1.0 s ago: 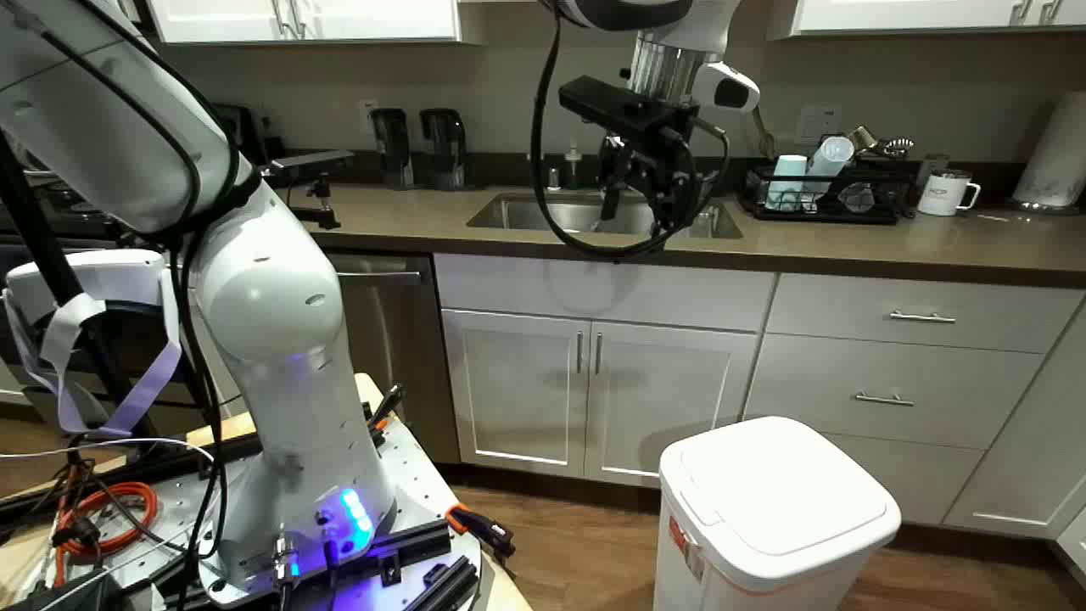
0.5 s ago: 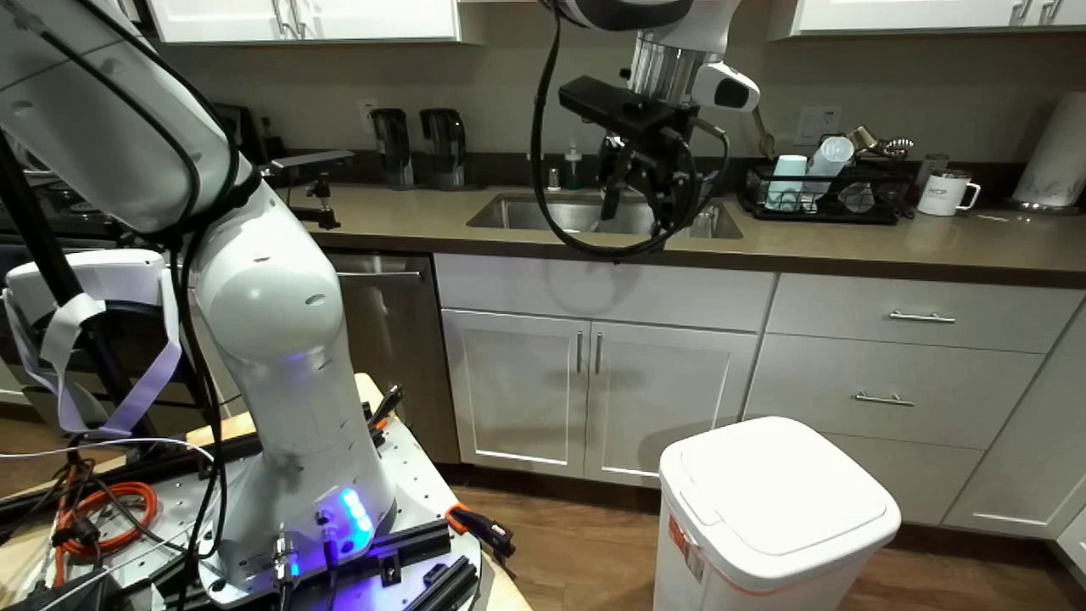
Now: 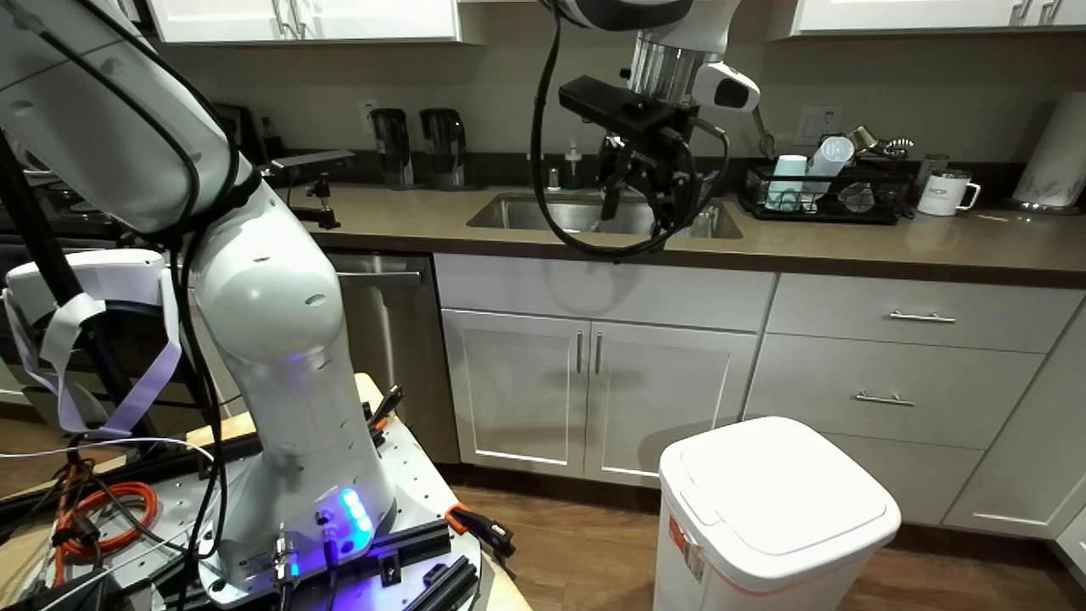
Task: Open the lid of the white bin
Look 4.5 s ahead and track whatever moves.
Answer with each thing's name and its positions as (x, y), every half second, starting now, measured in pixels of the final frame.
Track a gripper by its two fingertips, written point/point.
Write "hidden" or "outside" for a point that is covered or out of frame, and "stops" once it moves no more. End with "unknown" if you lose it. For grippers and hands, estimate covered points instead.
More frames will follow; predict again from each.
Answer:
white bin lid: (782, 484) (782, 484) (782, 484) (782, 484) (782, 484) (782, 484) (796, 472) (832, 439) (852, 426) (855, 426)
black robot gripper: (608, 217)/(657, 248) (583, 284)/(626, 314) (565, 349)/(602, 380) (591, 405)/(628, 438) (617, 449)/(653, 484) (638, 467)/(674, 499) (646, 457)/(684, 483) (645, 415)/(685, 439) (629, 357)/(670, 378) (605, 309)/(648, 327)

